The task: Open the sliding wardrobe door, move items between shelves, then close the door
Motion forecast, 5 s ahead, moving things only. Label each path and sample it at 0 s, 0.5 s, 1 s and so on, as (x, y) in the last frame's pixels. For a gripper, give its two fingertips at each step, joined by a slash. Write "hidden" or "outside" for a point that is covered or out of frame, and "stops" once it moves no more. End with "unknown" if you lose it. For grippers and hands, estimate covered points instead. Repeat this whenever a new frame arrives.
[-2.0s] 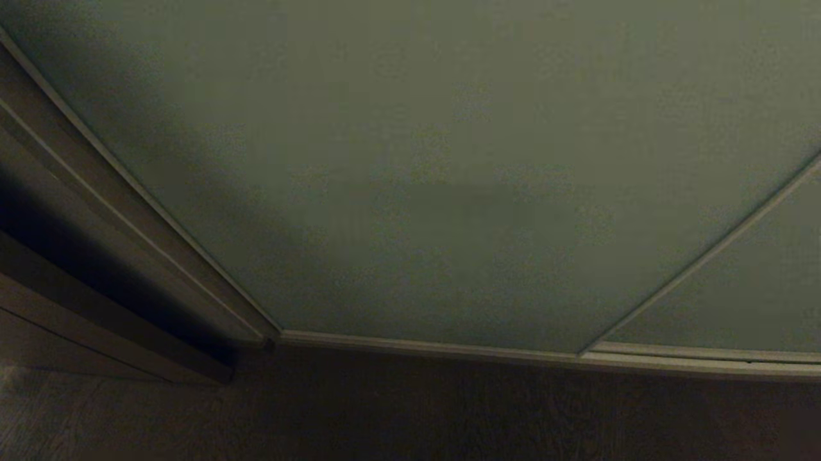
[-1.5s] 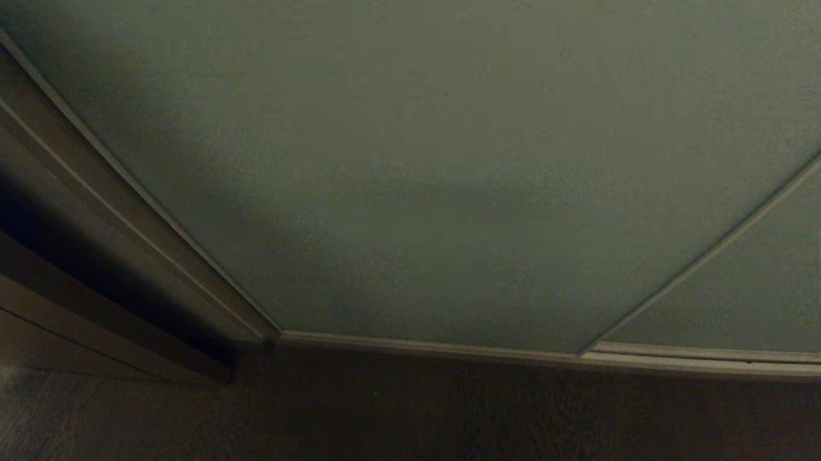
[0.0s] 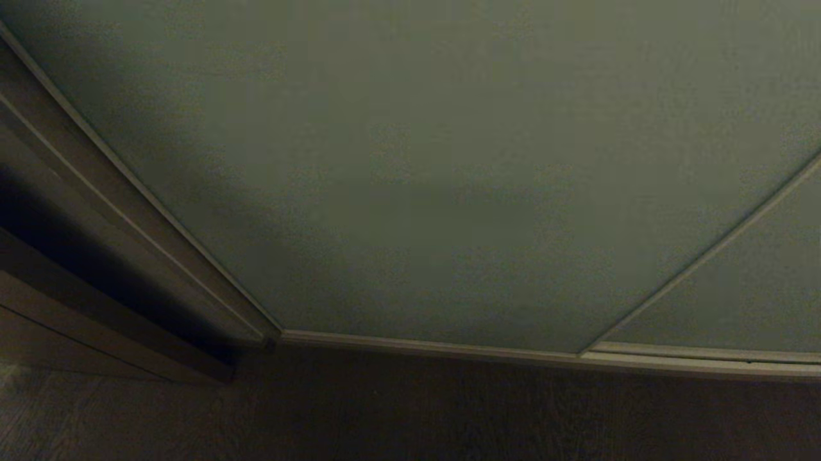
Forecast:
pale green sliding wardrobe door: (423, 159) (434, 160) (450, 161) (475, 163) (494, 166) (502, 167) (511, 169) (528, 172) (561, 176) (596, 179) (632, 184)

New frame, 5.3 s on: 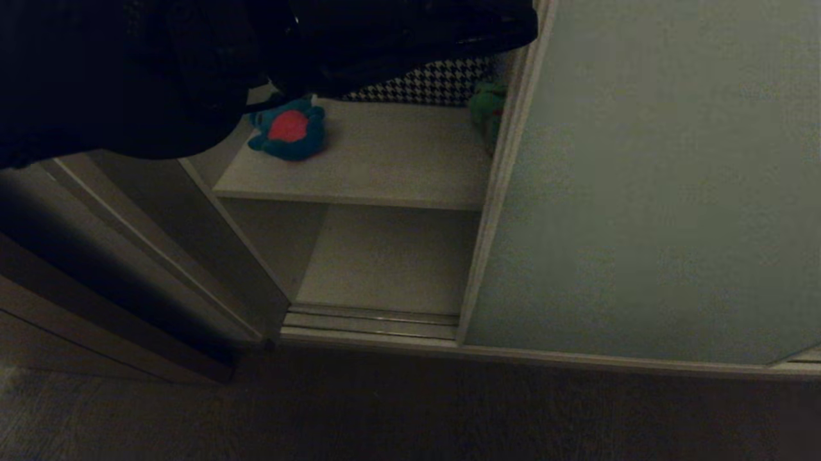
pale green sliding wardrobe door: (658, 188) (685, 216) (712, 243) (737, 269) (745, 289) (749, 301) (748, 299) stops
robot's left gripper: outside outside (182, 165)/(183, 165) (74, 453)/(76, 454) outside outside outside outside outside (182, 74)/(184, 74) (277, 112)/(293, 110)

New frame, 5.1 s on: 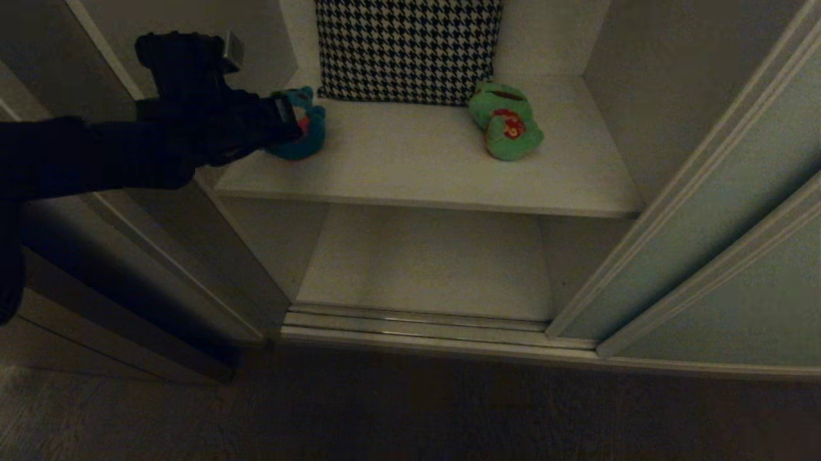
robot's left gripper: (279, 115)/(299, 112) (278, 134)/(316, 123) (276, 124)/(324, 108) (266, 124)/(323, 113) (254, 133)/(315, 123) (250, 134)/(308, 112) (241, 129)/(299, 104) (232, 112)/(285, 77) (255, 133)/(302, 98) (260, 150)/(303, 114) (244, 130)/(288, 89)

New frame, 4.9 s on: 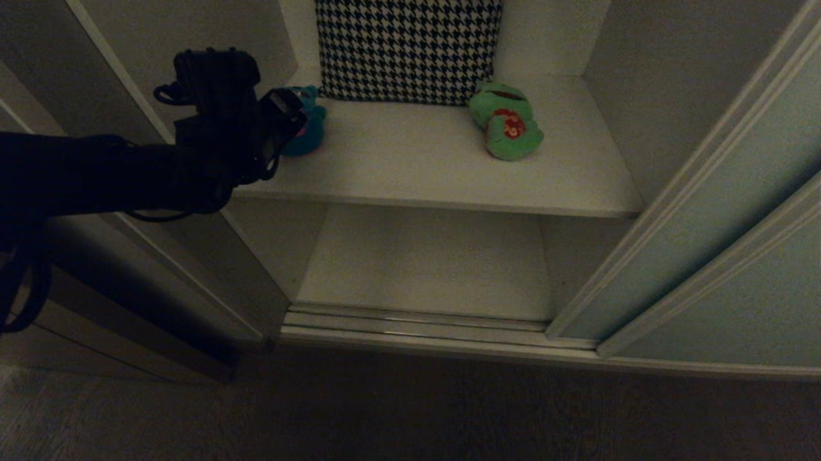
blue koala plush with pink belly: (290, 122) (289, 122) (289, 122) (297, 120) (304, 119) (308, 113) (294, 75) (254, 35) (124, 273) (98, 443) (114, 448)
robot's left gripper: (250, 139)/(294, 100) (244, 140)/(288, 102) (258, 153)/(300, 118) (276, 153)/(315, 120) (286, 138)/(312, 117) (301, 128)/(303, 126) (289, 82)/(291, 80) (213, 10)/(216, 9) (37, 299)/(41, 300) outside outside

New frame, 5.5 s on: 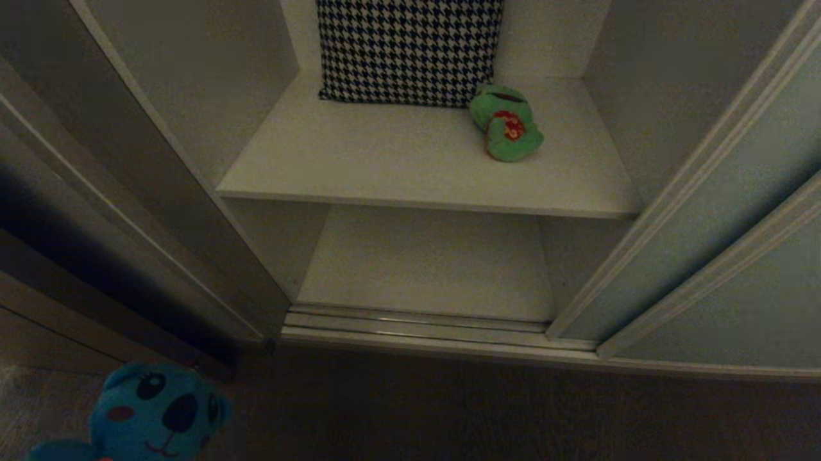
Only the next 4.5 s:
blue koala plush with pink belly: (130, 453) (120, 456) (110, 458) (109, 458) (109, 458) (107, 456) (104, 453) (106, 443) (181, 351) (250, 264)
robot's left gripper: outside outside outside outside outside outside outside outside (114, 394)/(118, 395) (218, 269)/(220, 269)

